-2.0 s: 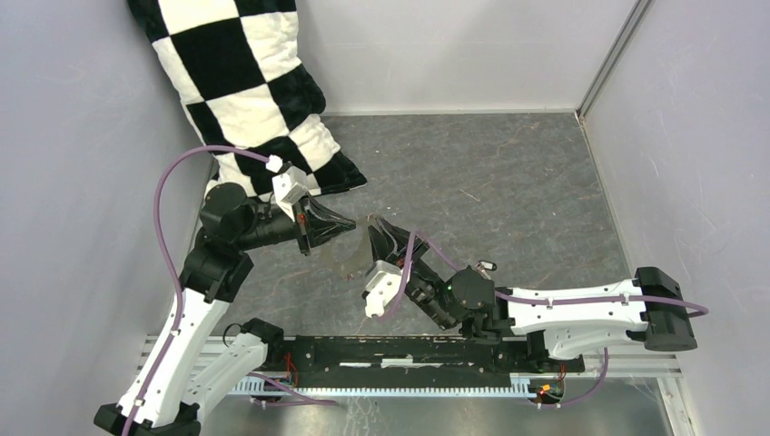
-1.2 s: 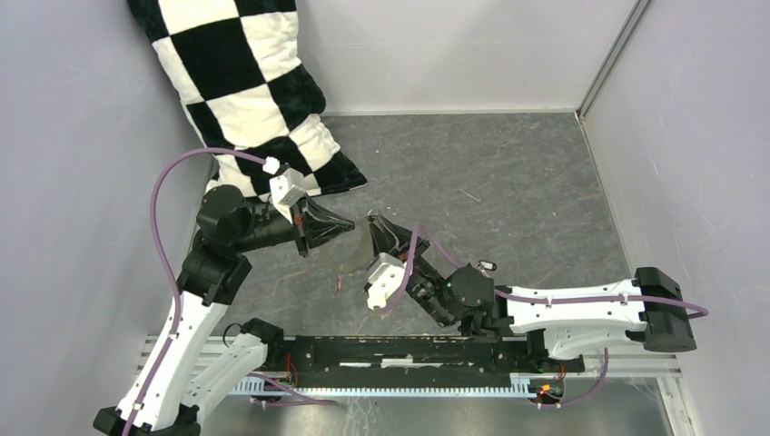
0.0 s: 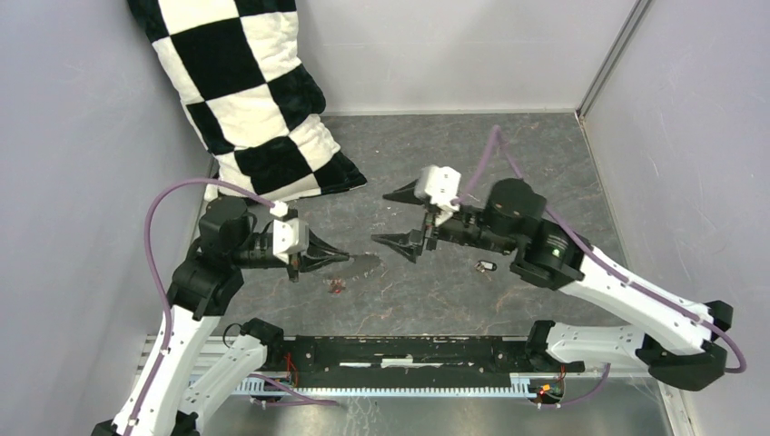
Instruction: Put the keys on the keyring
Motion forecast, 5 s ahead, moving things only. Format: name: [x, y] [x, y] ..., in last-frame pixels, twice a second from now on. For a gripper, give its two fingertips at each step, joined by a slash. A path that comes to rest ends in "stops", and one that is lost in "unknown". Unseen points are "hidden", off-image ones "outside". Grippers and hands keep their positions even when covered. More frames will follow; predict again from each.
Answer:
grey metal keyring plate: [353, 269] [352, 272] [350, 274] [347, 273] [350, 267] [356, 263] [364, 263] [360, 272] [356, 278] [357, 284] [364, 277]
key with red tag: [337, 287] [332, 283] [329, 281] [327, 282] hidden hidden [408, 287] [375, 307] [374, 300] [374, 310] [362, 296]
key with blue tag: hidden hidden [362, 285] hidden [351, 285] [375, 268] [413, 262] [389, 275] [381, 280] [390, 283] [382, 267]
robot's left gripper: [349, 256]/[349, 256] [342, 266]/[342, 266] [340, 271]/[340, 271] [340, 272]/[340, 272] [339, 270]/[339, 270] [338, 259]/[338, 259] [346, 248]/[347, 281] [350, 233]/[352, 251] [356, 238]/[356, 251] [356, 253]/[355, 261] [357, 259]/[356, 261]
robot's right gripper: [372, 234]/[383, 196] [359, 272]/[360, 244] [358, 286]/[354, 263] [354, 278]/[352, 272] [365, 262]/[365, 262] [368, 248]/[368, 248] [366, 232]/[366, 232] [366, 240]/[366, 240] [362, 252]/[362, 252] [358, 254]/[358, 254] [354, 254]/[354, 254]

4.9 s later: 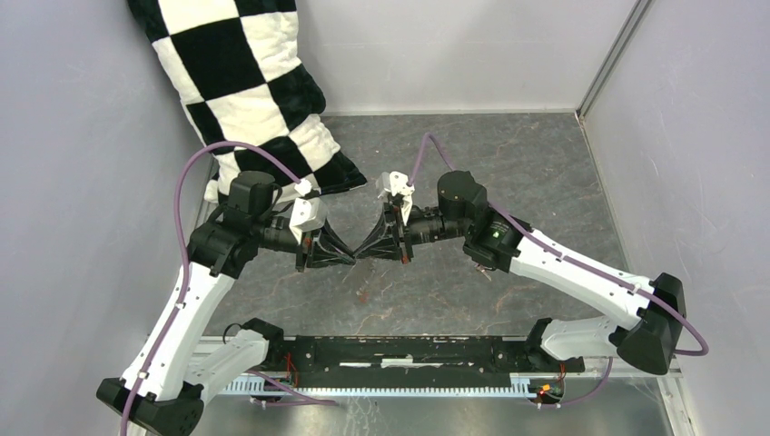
grey metal keyring plate: [365, 277] [362, 273] [363, 279] [359, 270] [355, 270] [366, 248] [344, 232] [341, 229] [340, 225] [339, 226] [344, 222]
key with red tag: [362, 296] [359, 294] [378, 313] [363, 291] [359, 289] [386, 286] [346, 258] [350, 251] [352, 249] hidden [348, 250]
key with blue tag: [383, 267] [374, 266] [392, 271] [372, 259] [371, 258] [382, 243] [345, 222] [338, 214] stops
robot's left gripper: [357, 258]/[356, 261] [358, 258]/[358, 258] [358, 249]/[358, 249] [360, 244]/[360, 244] [360, 244]/[360, 244] [357, 214]/[357, 214] [341, 198]/[341, 198] [335, 198]/[335, 198] stops
robot's right gripper: [355, 254]/[355, 254] [355, 257]/[354, 244] [379, 257]/[379, 244] [370, 243]/[370, 232] [362, 242]/[362, 228] [380, 258]/[394, 224] [347, 263]/[375, 232] [348, 240]/[364, 228] [343, 242]/[373, 219] [336, 248]/[365, 224] [353, 226]/[353, 226]

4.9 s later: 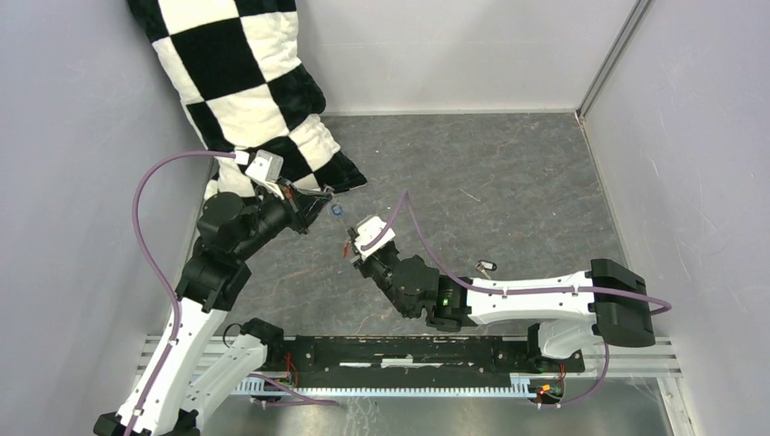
grey metal keyring plate: [343, 223] [352, 217] [363, 219] [375, 224] [357, 223] [359, 271] [353, 269] [349, 278] [357, 286] [364, 282] [366, 278]
key with red tag: [347, 249] [362, 252] hidden hidden hidden [391, 301] [349, 281] [351, 300] [378, 319] [390, 314] [388, 300]
key with blue tag: [336, 210] [346, 216] [364, 227] [378, 243] hidden hidden hidden hidden [377, 276] [390, 277] [394, 274]
robot's left gripper: [330, 194]/[330, 194] [334, 199]/[334, 199] [345, 205]/[345, 205] [358, 216]/[358, 216] [351, 219]/[351, 219] [353, 242]/[353, 242] [352, 252]/[352, 252] stops
robot's right gripper: [350, 228]/[352, 227] [369, 223]/[369, 223] [375, 225]/[375, 225] [395, 225]/[395, 225] [377, 243]/[377, 243] [360, 276]/[364, 259] [370, 247]/[377, 218] [359, 259]/[358, 235] [351, 253]/[351, 244] [358, 249]/[358, 249] [361, 251]/[361, 251]

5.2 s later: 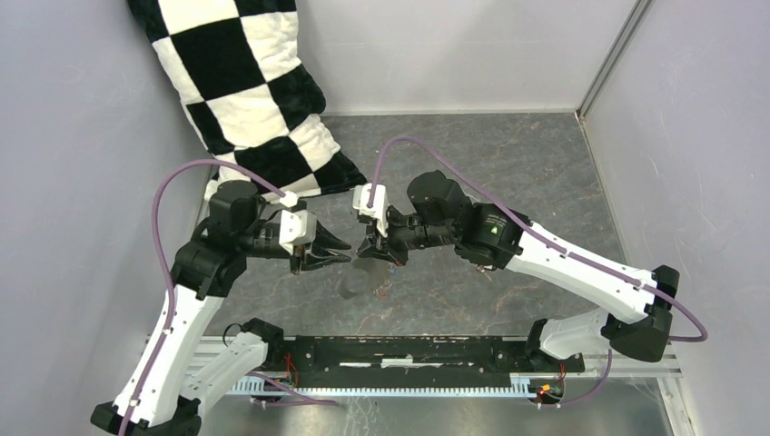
key with red tag: [381, 290] [375, 299] [370, 305] [371, 297] [375, 295] [386, 308] [365, 299] [375, 301] [368, 282] [381, 293] [365, 295]
key with blue tag: [391, 270] [388, 276] [382, 279] [367, 271] [355, 266] [360, 273] [362, 264] [375, 265] [371, 256] [382, 263] [372, 265]
robot's left gripper: [352, 249]/[351, 257] [352, 252]/[352, 259] [351, 259]/[351, 259] [359, 262]/[359, 262] [362, 249]/[362, 249] stops
robot's right gripper: [358, 253]/[358, 253] [354, 255]/[354, 255] [352, 259]/[352, 255] [375, 264]/[376, 245] [376, 265]/[378, 248] [373, 247]/[374, 233] [369, 253]/[368, 239] [364, 246]/[364, 246] [364, 232]/[364, 232] [374, 246]/[374, 246] [370, 254]/[370, 254]

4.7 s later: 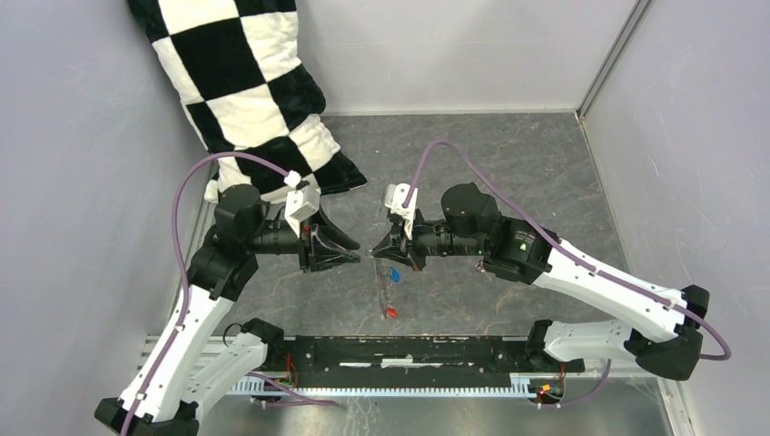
grey metal keyring plate: [379, 283] [373, 286] [376, 287] [373, 278] [368, 268] [360, 270] [360, 270] [362, 264] [361, 262] [363, 281] [357, 305]
key with red tag: [391, 312] [370, 303] [383, 316] [383, 307] hidden [357, 290] [358, 290] [363, 287] [361, 290] [370, 296] [363, 333]
key with blue tag: [395, 275] [363, 274] [356, 285] [357, 276] [350, 264] [341, 273] [340, 270] [350, 263] [350, 261] [371, 275] [361, 292]
robot's left gripper: [360, 247]/[360, 257] [363, 261]/[363, 263] [362, 264]/[362, 264] [358, 253]/[358, 253] [358, 248]/[358, 248] [357, 245]/[357, 245] [357, 243]/[357, 243] [355, 237]/[355, 237] [355, 237]/[355, 237] [358, 259]/[358, 259] [353, 280]/[353, 280]
robot's right gripper: [373, 251]/[373, 251] [367, 255]/[367, 255] [364, 258]/[364, 258] [365, 270]/[378, 231] [371, 278]/[382, 252] [370, 265]/[370, 265] [367, 263]/[367, 263] [367, 256]/[367, 256] [355, 261]/[362, 255] [382, 266]/[407, 227] [378, 288]/[386, 246]

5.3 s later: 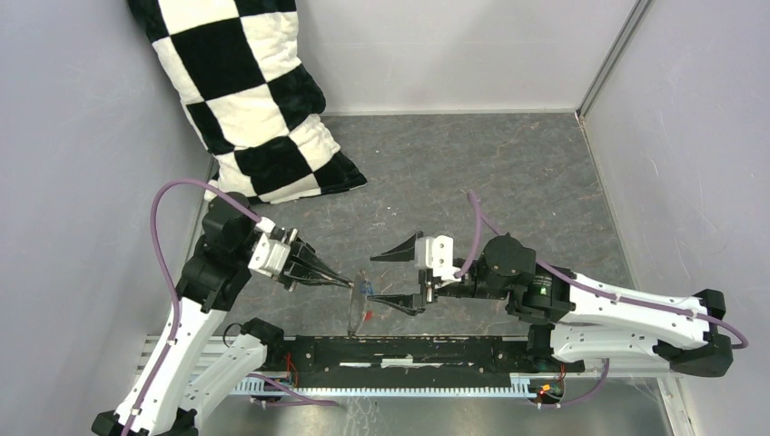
key with blue tag: [367, 289] hidden hidden [360, 286] [362, 284] [360, 285] [362, 281] [367, 277] [372, 273] [368, 275] [361, 281]
robot's left gripper: [351, 284]/[351, 284] [352, 281]/[352, 281] [353, 278]/[353, 278] [354, 275]/[354, 275] [356, 268]/[352, 284] [356, 266]/[356, 269] stops
robot's right gripper: [367, 294]/[370, 259] [363, 289]/[364, 269] [354, 282]/[355, 271] [355, 273]/[355, 273] [360, 269]/[360, 269] [359, 268]/[359, 268] [357, 267]/[357, 267] [358, 274]/[364, 252] [400, 258]/[425, 226] [464, 257]/[498, 261] [472, 252]/[489, 258]

